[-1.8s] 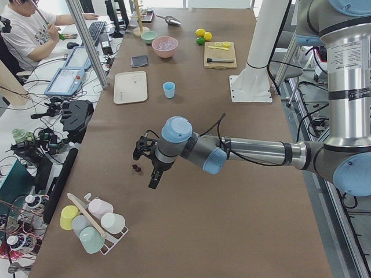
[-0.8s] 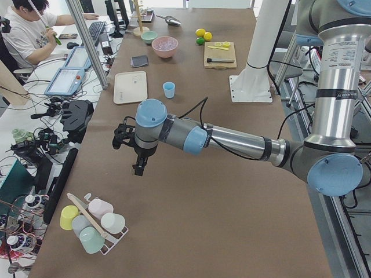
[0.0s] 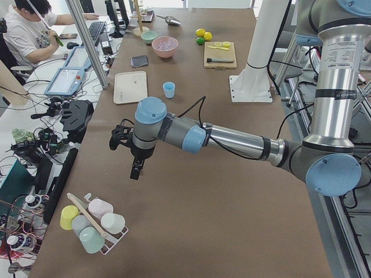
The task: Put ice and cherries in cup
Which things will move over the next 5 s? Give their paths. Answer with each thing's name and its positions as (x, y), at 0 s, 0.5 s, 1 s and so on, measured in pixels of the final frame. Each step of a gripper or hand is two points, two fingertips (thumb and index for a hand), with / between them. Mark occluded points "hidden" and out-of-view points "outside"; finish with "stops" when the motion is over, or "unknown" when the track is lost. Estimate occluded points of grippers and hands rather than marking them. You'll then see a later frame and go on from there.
white stick with green handle: (42, 19) (38, 19) (34, 20) stops
hand on the right: (93, 19)/(98, 16) (93, 19)/(98, 16) (93, 19)/(98, 16) (93, 19)/(98, 16) (93, 19)/(98, 16) (88, 20)/(94, 19) (81, 24)/(85, 24) (73, 28)/(77, 29) (69, 30)/(73, 34) stops
robot's left gripper: (134, 178)/(141, 158) (131, 178)/(139, 159) (129, 175)/(137, 156) (127, 173)/(135, 155) (124, 174)/(133, 156) (122, 176)/(130, 157) stops
robot's right gripper: (182, 1)/outside (171, 13)/(168, 8) (167, 33)/(164, 28) (167, 44)/(164, 38) (167, 46)/(164, 41) (168, 47)/(164, 42) (168, 46)/(165, 42) stops

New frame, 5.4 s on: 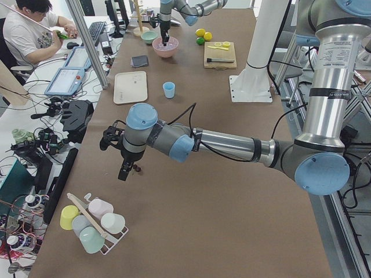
clear ice cube: (165, 45) (167, 61) (168, 73) (168, 83) hidden hidden hidden hidden hidden hidden hidden
robot's left gripper: (123, 178)/(131, 159) (121, 181)/(130, 162) (118, 180)/(127, 162) (118, 179)/(127, 161) (116, 178)/(125, 160) stops
robot's right gripper: (164, 45)/(163, 43) (165, 61)/(165, 59) (166, 79)/(165, 76) (166, 84)/(166, 82) (165, 85)/(164, 82) (157, 70)/(157, 64) (163, 48)/(161, 42) (166, 46)/(165, 41) stops

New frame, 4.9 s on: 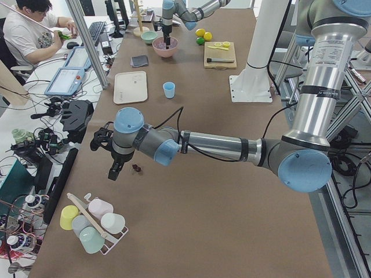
clear ice cube: (168, 48) (168, 48) (168, 48) (168, 47) (168, 46) (167, 53) (166, 61) (165, 70) (167, 75) (169, 81) hidden
robot's right gripper: (166, 49)/(164, 43) (167, 49)/(165, 44) (166, 50)/(165, 46) (166, 49)/(165, 46) (166, 48)/(164, 45) (163, 43)/(162, 41) (161, 53)/(161, 50) (161, 71)/(162, 68) (164, 79)/(164, 75) (166, 83)/(167, 79) (167, 85)/(167, 81)

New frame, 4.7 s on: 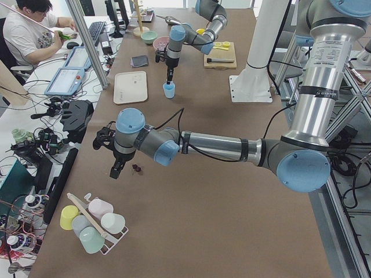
dark red cherries: (137, 168) (137, 168) (137, 168) (137, 168) (137, 168) (137, 168) (137, 168) (137, 168) (135, 155) (132, 127) (144, 101)
hand on the left: (56, 31)/(61, 35) (57, 31)/(62, 34) (60, 33)/(65, 36) (62, 34)/(67, 38) stops
hand on the right: (72, 28)/(76, 31) (72, 27)/(76, 30) (72, 27)/(77, 30) (73, 27)/(77, 30) (74, 27)/(78, 29) (82, 21)/(87, 22) (90, 16)/(96, 15) (93, 17)/(100, 15) stops
robot's left gripper: (116, 176)/(126, 158) (116, 176)/(126, 158) (115, 170)/(125, 153) (120, 164)/(130, 149) (126, 167)/(135, 154) (130, 169)/(139, 157) (132, 172)/(140, 161) (134, 173)/(139, 165) (132, 166)/(133, 163) (129, 136)/(130, 133) (145, 95)/(146, 92)
robot's right gripper: (167, 84)/(167, 80) (166, 85)/(166, 81) (162, 79)/(163, 71) (167, 49)/(166, 43) (173, 26)/(170, 21) (178, 15)/(173, 10) (179, 14)/(174, 9) (179, 14)/(175, 10) (180, 15)/(175, 10) (183, 15)/(178, 11) (184, 16)/(179, 11)

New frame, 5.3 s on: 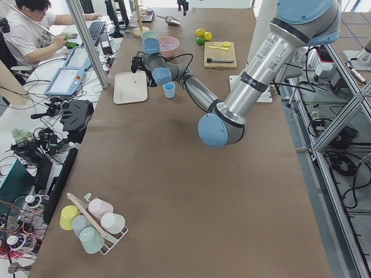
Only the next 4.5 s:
dark red cherries: (154, 85) (160, 83) (167, 82) (169, 83) (169, 84) (170, 84) hidden hidden hidden (169, 88)
robot's left gripper: (156, 85)/(157, 82) (163, 83)/(164, 81) (165, 84)/(166, 82) (167, 85)/(168, 82) (168, 85)/(169, 83) (169, 85)/(170, 83) (166, 88)/(169, 79) (140, 112)/(144, 100) (118, 166)/(127, 150) (123, 189)/(132, 170)
robot's right gripper: (184, 16)/(179, 12) (182, 12)/(177, 9) (174, 11)/(170, 8) (171, 9)/(168, 6) (167, 6)/(165, 2) stops

